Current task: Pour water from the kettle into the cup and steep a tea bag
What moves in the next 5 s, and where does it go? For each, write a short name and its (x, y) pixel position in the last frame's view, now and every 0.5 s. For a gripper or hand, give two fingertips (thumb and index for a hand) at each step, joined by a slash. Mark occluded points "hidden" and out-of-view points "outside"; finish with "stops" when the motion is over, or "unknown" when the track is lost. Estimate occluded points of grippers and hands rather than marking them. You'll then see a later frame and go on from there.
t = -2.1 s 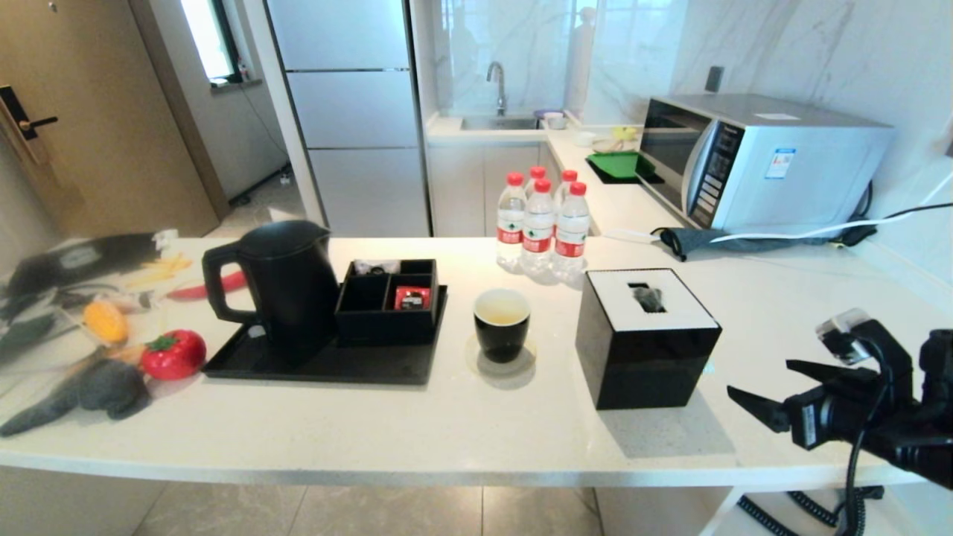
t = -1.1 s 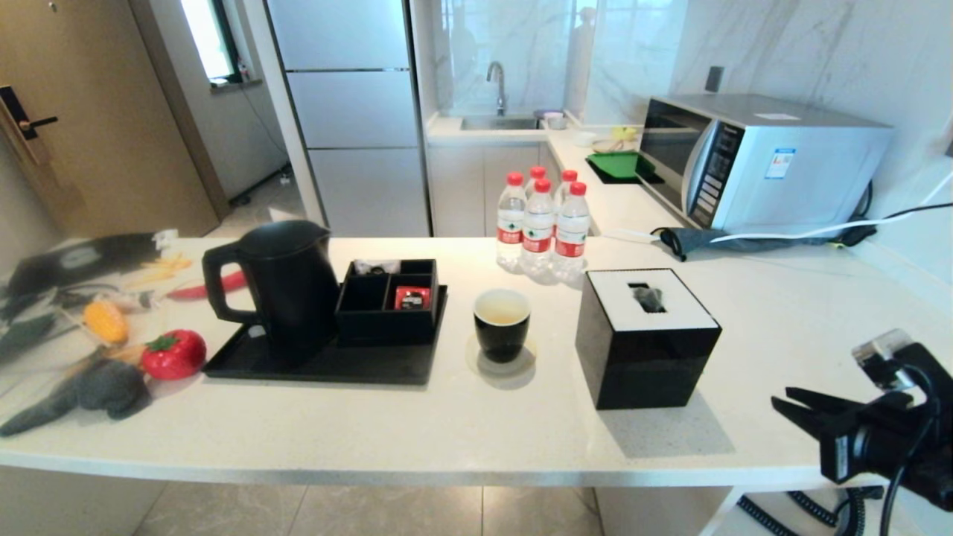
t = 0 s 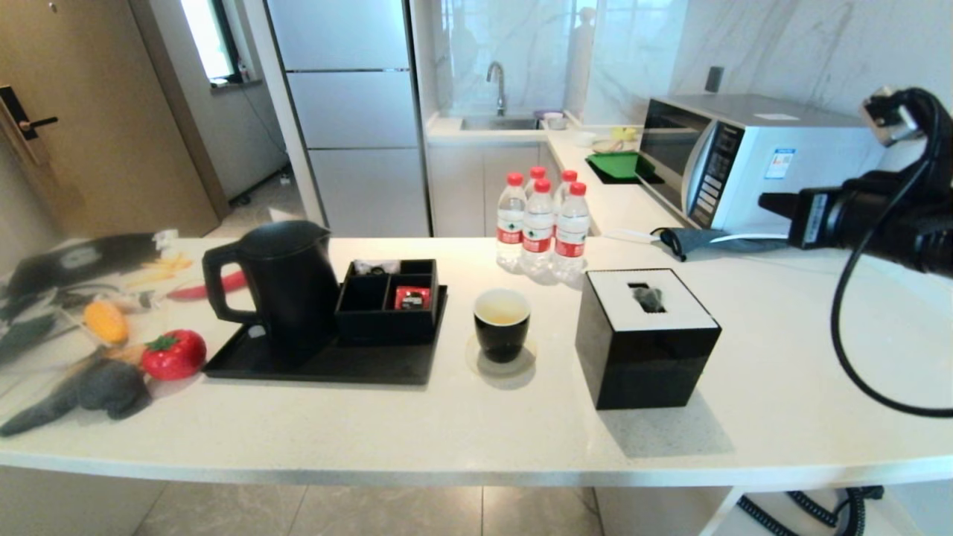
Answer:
human hand on the left: outside outside outside (229, 118)/(225, 122) (210, 120)/(205, 125) (176, 131)/(170, 136) (138, 146)/(131, 152) (101, 161)/(92, 169) (61, 173)/(58, 179) outside outside
human hand on the right: outside outside outside outside (271, 119)/(274, 125) (252, 125)/(255, 131) (219, 135)/(223, 141) (187, 145)/(191, 151) (138, 183)/(145, 191) (75, 213)/(85, 224) (19, 240)/(33, 249)
robot's right gripper: (759, 205)/(760, 205) (684, 212)/(686, 213) (645, 241)/(647, 242) (647, 274)/(649, 275) (651, 288)/(652, 289) (650, 292)/(651, 293) (649, 296)/(650, 297) (646, 297)/(648, 298) (648, 297)/(649, 298) (646, 300)/(647, 301) (657, 280)/(658, 281)

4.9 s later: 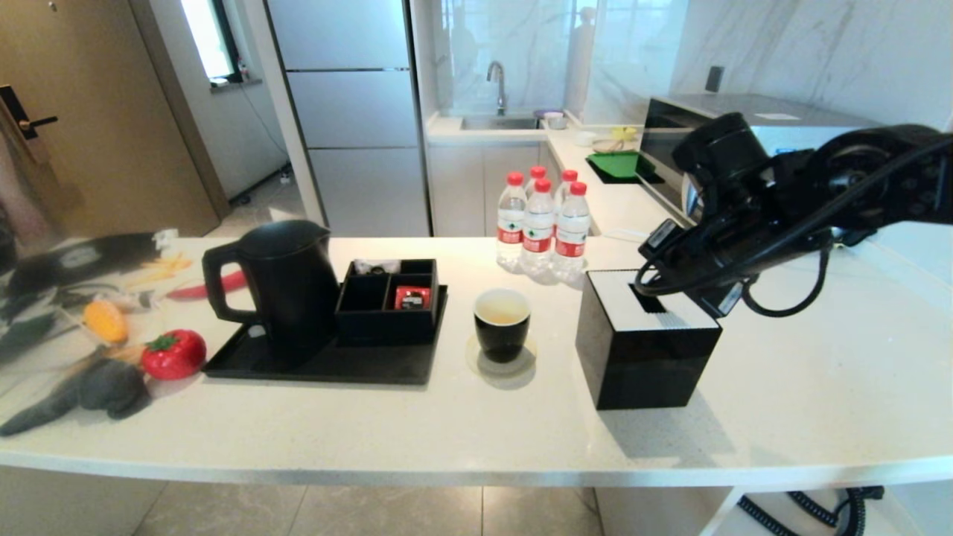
robot's right gripper: (653, 284)/(655, 285) (701, 263)/(702, 264) (771, 221)/(772, 223) (860, 257)/(862, 257) outside outside outside stops

